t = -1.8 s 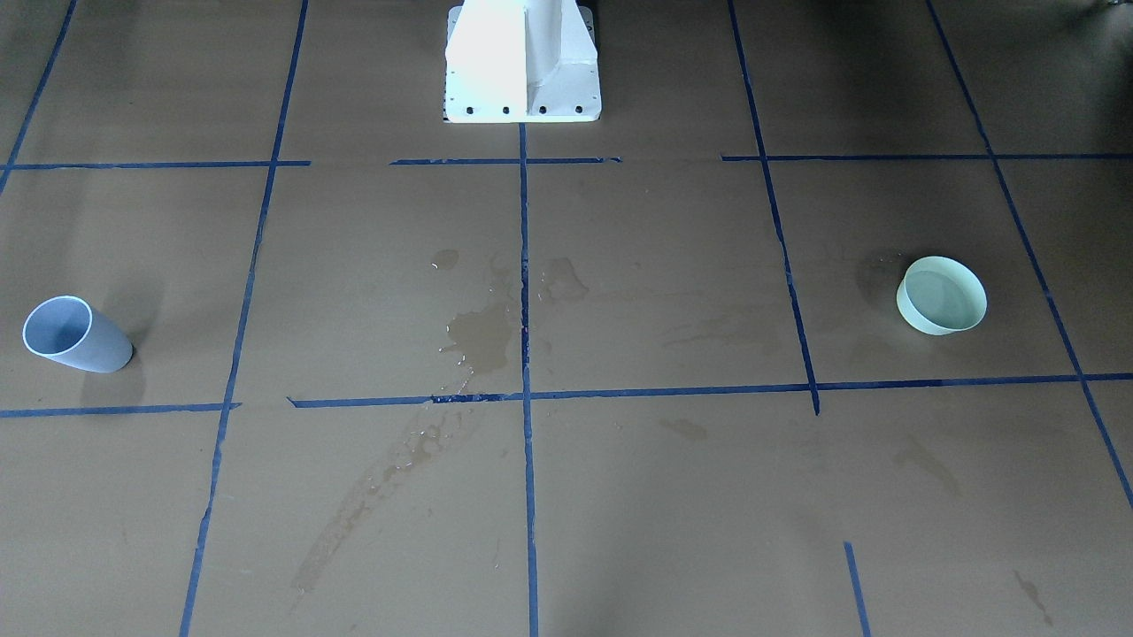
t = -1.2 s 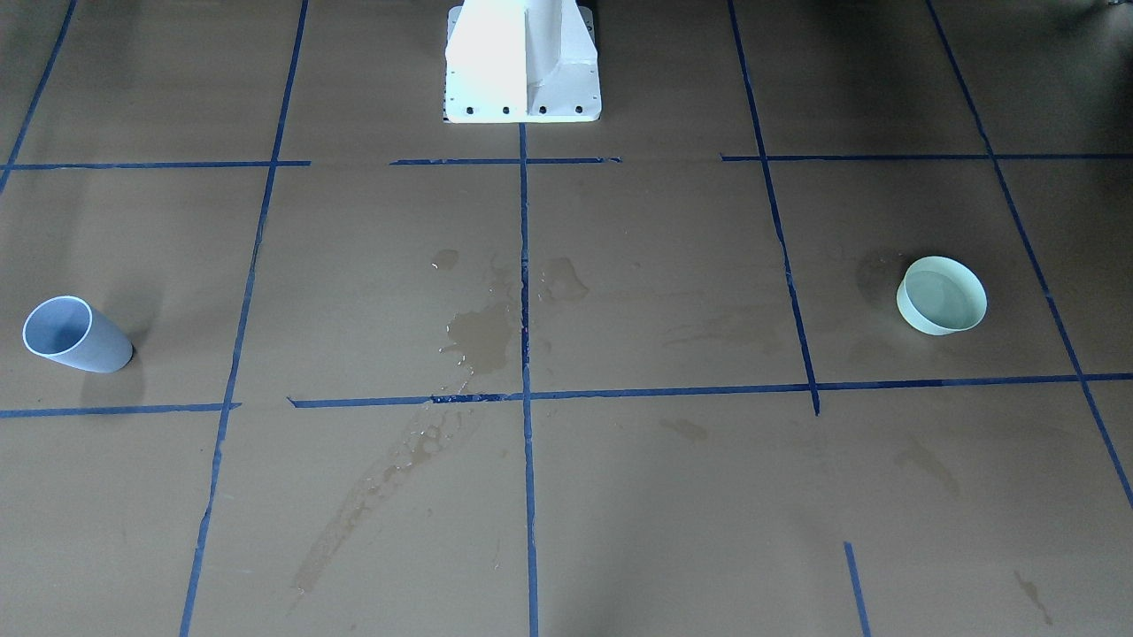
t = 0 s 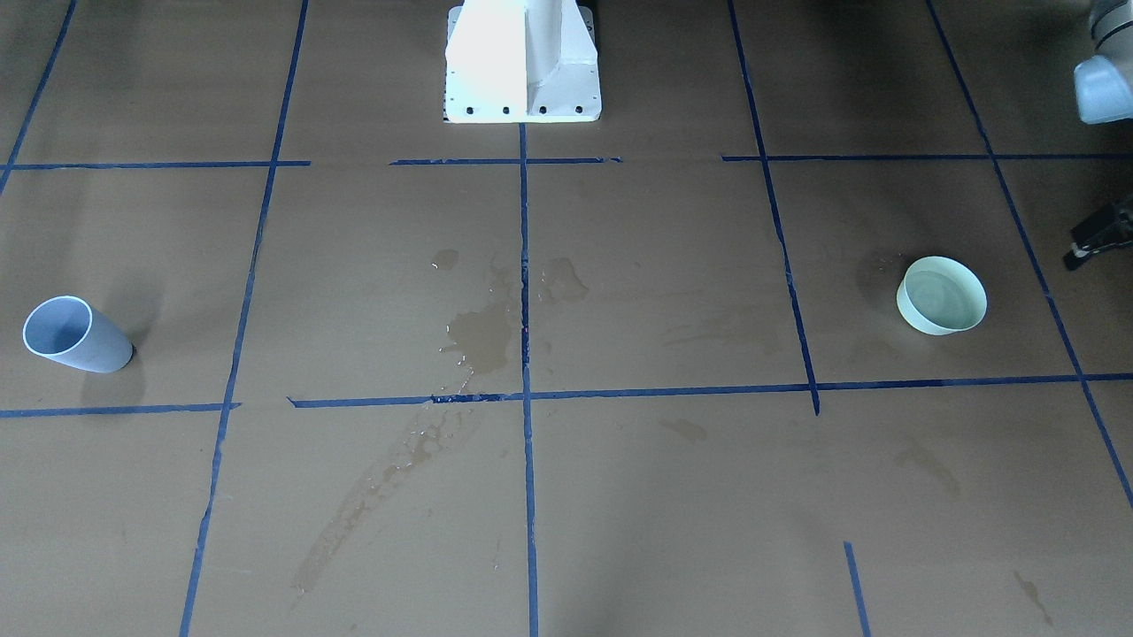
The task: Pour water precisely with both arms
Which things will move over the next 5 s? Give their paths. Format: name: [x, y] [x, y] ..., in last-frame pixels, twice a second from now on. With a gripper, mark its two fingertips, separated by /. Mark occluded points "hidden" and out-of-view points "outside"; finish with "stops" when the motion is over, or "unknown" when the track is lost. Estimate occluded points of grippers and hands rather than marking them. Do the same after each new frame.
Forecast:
pale green bowl: [940, 296] [933, 297] [926, 298] [910, 299] [889, 299] [804, 306] [684, 316] [566, 296] [550, 298] [538, 300] [533, 301]
robot's left gripper: outside/[1068, 267] [1008, 297]/[958, 299] [958, 298]/[925, 301] [929, 292]/[928, 292] [918, 299]/[916, 299] [848, 318]/[847, 318] [706, 319]/[704, 319] [597, 296]/[595, 297] [567, 294]/[565, 295] [570, 298]/[552, 302] [612, 289]/[555, 298]

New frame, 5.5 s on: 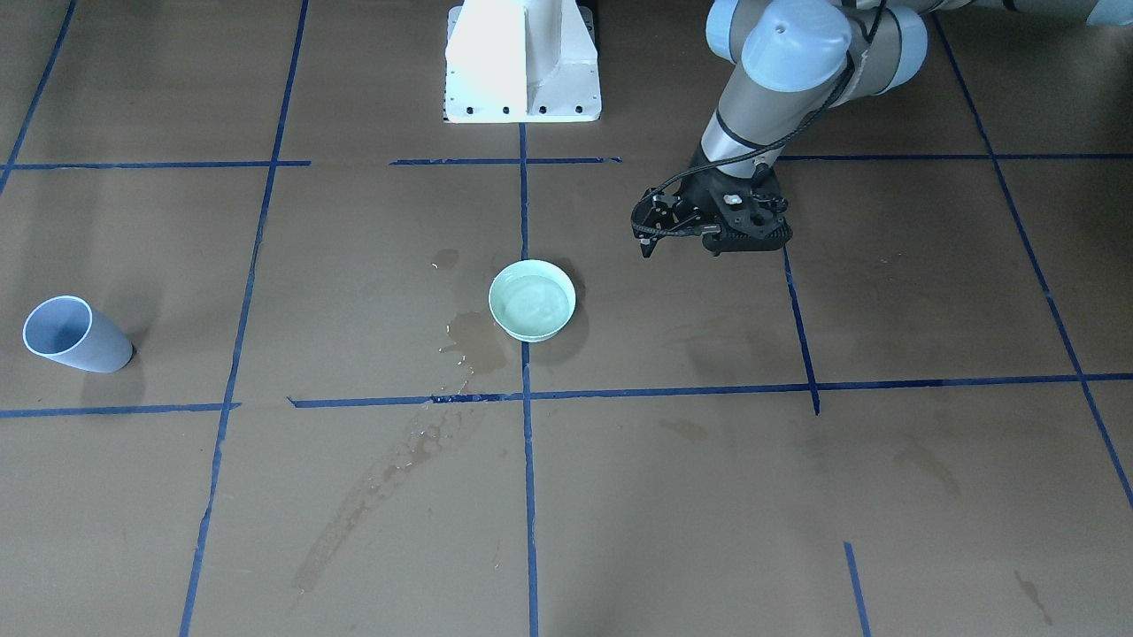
robot's right gripper: outside outside [69, 202]/outside [85, 228]/[11, 241] [103, 260]/[31, 269] [125, 292]/[55, 298] [138, 319]/[68, 324] [146, 330]/[76, 335] [132, 338]/[59, 342] [116, 345]/[42, 348] [118, 353]/[43, 355]

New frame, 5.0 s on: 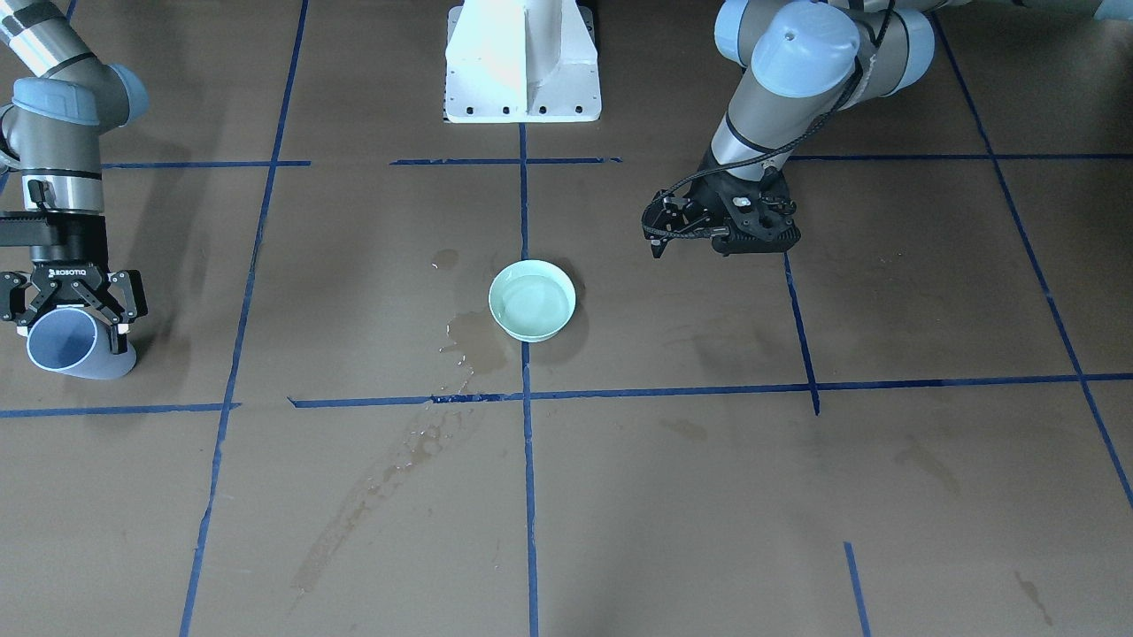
light blue cup: [80, 345] [72, 350] [77, 345] [88, 333] [155, 333] [251, 338] [376, 309] [414, 294] [440, 286] stops
robot's right gripper: [118, 353]/[43, 355] [115, 365]/[40, 366] [101, 366]/[35, 366] [122, 353]/[51, 357] [181, 334]/[107, 347] [292, 351]/[222, 367] [405, 324]/[344, 338] [458, 304]/[409, 304] [458, 308]/[427, 302] [462, 308]/[443, 299] [462, 303]/[452, 293]

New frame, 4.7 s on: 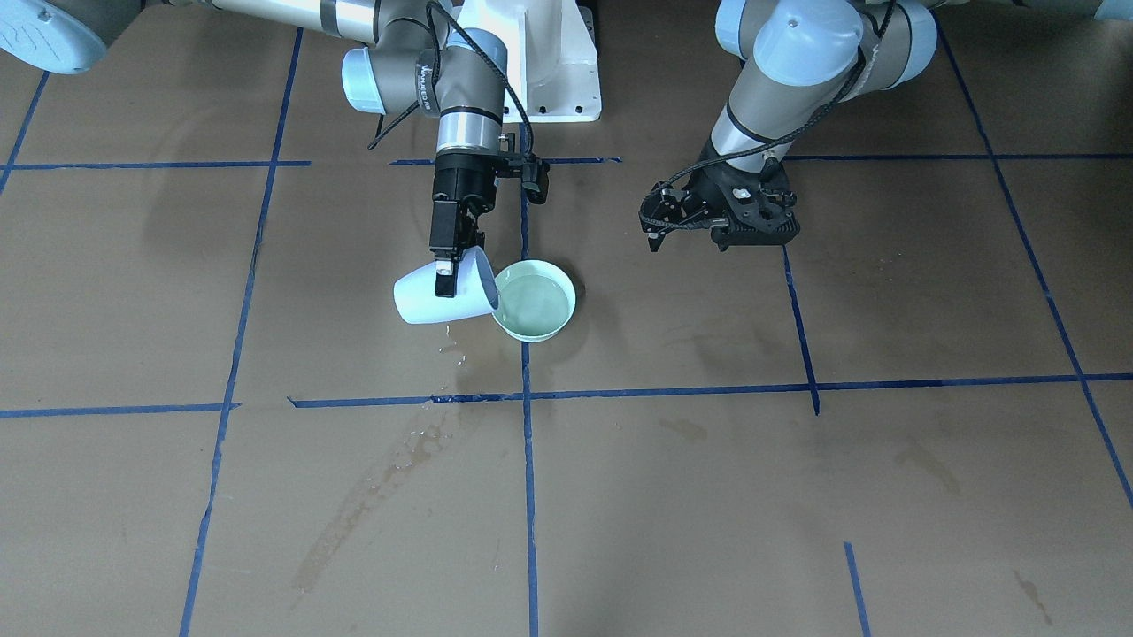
light blue cup: [446, 288] [448, 285] [451, 281] [453, 278] [454, 277] [455, 276] [456, 275] [458, 273] [460, 271] [468, 271] [481, 272]
robot's right gripper: [461, 307]/[446, 298] [463, 301]/[455, 291] [462, 300]/[458, 288] [462, 299]/[460, 287] [463, 297]/[461, 285] [464, 295]/[463, 282] [465, 294]/[465, 281] [466, 294]/[465, 281] [467, 293]/[466, 280] [479, 287]/[472, 272] [501, 286]/[472, 277]

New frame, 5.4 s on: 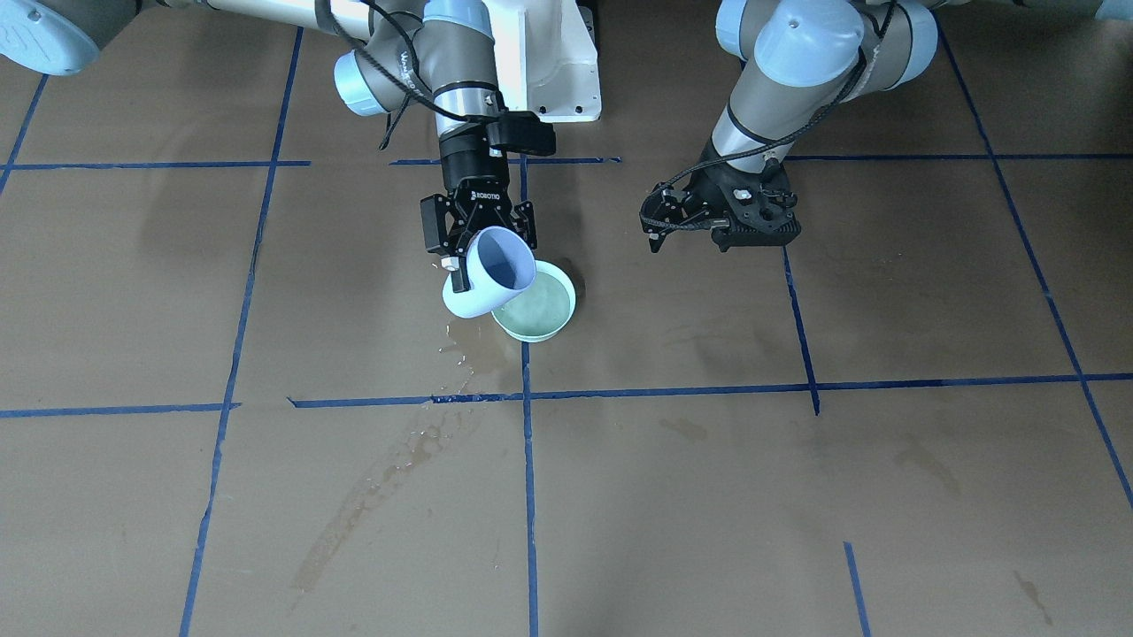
light blue cup: [490, 273] [406, 279] [322, 286] [238, 292] [152, 300] [89, 306] [75, 313] [61, 320] [59, 320] [58, 320] [70, 322]
robot's right gripper: [512, 289]/[464, 292] [485, 290]/[421, 304] [393, 308]/[325, 317] [272, 308]/[201, 313] [178, 309]/[110, 315] [121, 325]/[53, 328] [111, 332]/[45, 335] [99, 336]/[33, 338] stops

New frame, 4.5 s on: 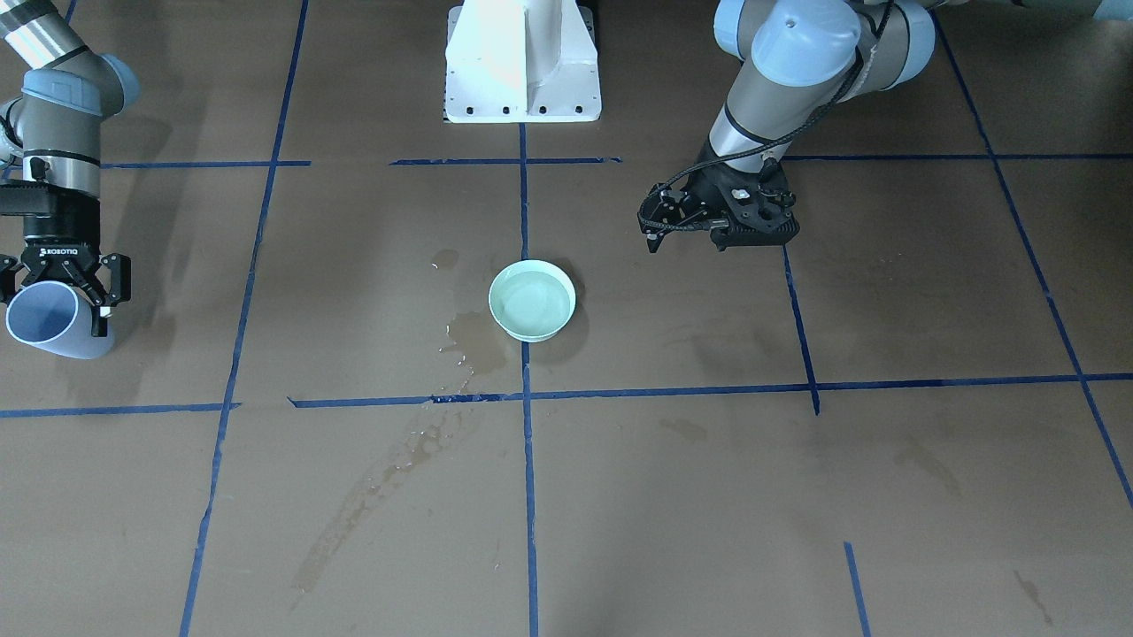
robot's right gripper: [97, 337]/[31, 338] [102, 332]/[31, 335] [104, 330]/[28, 333] [103, 324]/[29, 329] [118, 301]/[48, 311] [69, 258]/[1, 272] [41, 240]/outside outside outside outside outside

